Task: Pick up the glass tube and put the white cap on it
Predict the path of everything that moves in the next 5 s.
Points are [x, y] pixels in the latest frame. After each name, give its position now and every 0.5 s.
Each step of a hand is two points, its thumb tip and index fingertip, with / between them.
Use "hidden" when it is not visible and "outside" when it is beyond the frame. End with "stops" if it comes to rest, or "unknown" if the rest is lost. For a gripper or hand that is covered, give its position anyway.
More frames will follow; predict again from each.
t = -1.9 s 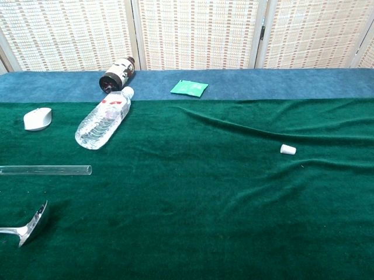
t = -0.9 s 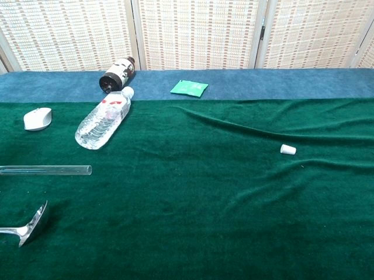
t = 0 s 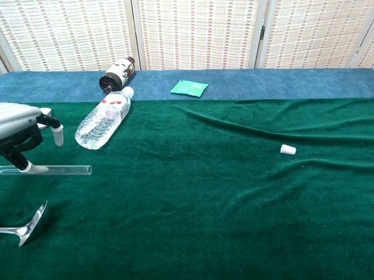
clear glass test tube: [43, 170] [43, 170] [43, 170] [44, 170] [49, 164] [57, 153] [58, 148] [53, 150] [52, 152] [54, 155] [56, 156]
small white cap: [288, 149] [288, 149] [288, 149] [288, 149] [288, 149] [288, 149] [288, 149] [288, 149] [290, 149] [297, 150] [303, 149]
left robot hand: [47, 169]/[60, 145] [54, 177]/[61, 162] [48, 178]/[53, 164] [48, 174]/[51, 165] [53, 169]/[56, 160] [61, 158]/[65, 149] [63, 153]/[68, 143] [57, 156]/[63, 145] [56, 158]/[61, 147] [58, 161]/[63, 150] [61, 161]/[65, 150]
right robot hand: outside outside outside outside outside outside [347, 117]/[338, 96] [298, 135]/[285, 115] [287, 141]/[276, 122] [302, 141]/[289, 121] [316, 129]/[303, 110]

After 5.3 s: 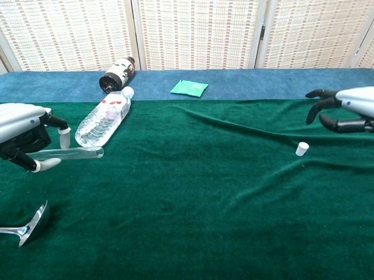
clear glass test tube: [55, 155] [56, 155] [55, 157] [56, 159] [56, 162] [55, 164] [54, 165] [53, 166] [53, 166] [61, 161] [86, 149]
small white cap: [302, 149] [302, 149] [302, 149] [302, 149] [302, 149] [302, 149] [302, 149] [302, 149] [302, 149] [296, 140] [274, 104]
left robot hand: [60, 160]/[65, 149] [60, 161]/[64, 149] [59, 163]/[64, 152] [60, 165]/[64, 154] [60, 168]/[64, 156] [59, 170]/[64, 158] [58, 171]/[62, 159] [57, 171]/[61, 160] [58, 171]/[62, 160] [63, 166]/[68, 155] [85, 154]/[90, 144]
right robot hand: [320, 115]/[306, 96] [334, 118]/[320, 90] [344, 134]/[330, 118] [331, 142]/[325, 131] [316, 148]/[310, 138] [307, 151]/[303, 142] [305, 152]/[301, 143] [304, 152]/[301, 143] [304, 152]/[302, 143] [298, 142]/[297, 133] [278, 105]/[277, 95]

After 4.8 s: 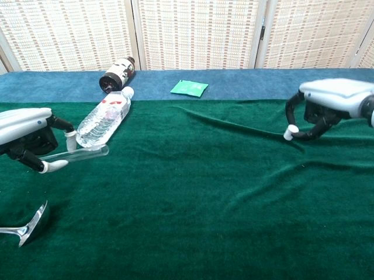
clear glass test tube: [66, 157] [117, 136] [150, 130] [152, 131] [152, 131] [152, 133] [152, 134] [146, 139] [141, 141] [125, 145] [133, 157]
small white cap: [291, 132] [249, 61] [212, 64] [200, 78] [192, 80] [184, 85] [179, 90] [176, 100] [174, 104] [171, 134] [178, 160]
left robot hand: [67, 162]/[72, 152] [113, 143]/[117, 133] [146, 138]/[151, 129] [148, 138]/[152, 130] [148, 138]/[152, 130] [148, 140]/[152, 131] [148, 140]/[152, 132] [145, 141]/[148, 133] [141, 142]/[144, 135] [128, 149]/[131, 140] [137, 161]/[139, 153]
right robot hand: [293, 134]/[292, 125] [256, 62]/[254, 51] [218, 63]/[215, 52] [206, 77]/[203, 67] [197, 80]/[195, 69] [189, 84]/[187, 74] [183, 89]/[182, 79] [180, 101]/[178, 90] [184, 100]/[168, 90] [213, 93]/[187, 48] [285, 93]/[262, 41]

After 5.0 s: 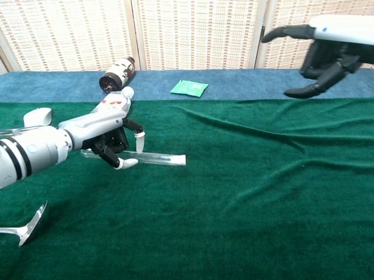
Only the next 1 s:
clear glass test tube: [133, 157] [137, 167] [137, 167]
small white cap: [178, 160] [181, 169] [181, 169]
left robot hand: [137, 161]/[139, 153] [134, 168]/[143, 155] [71, 120]/[85, 100]
right robot hand: [285, 93]/[262, 41] [330, 104]/[311, 54] outside

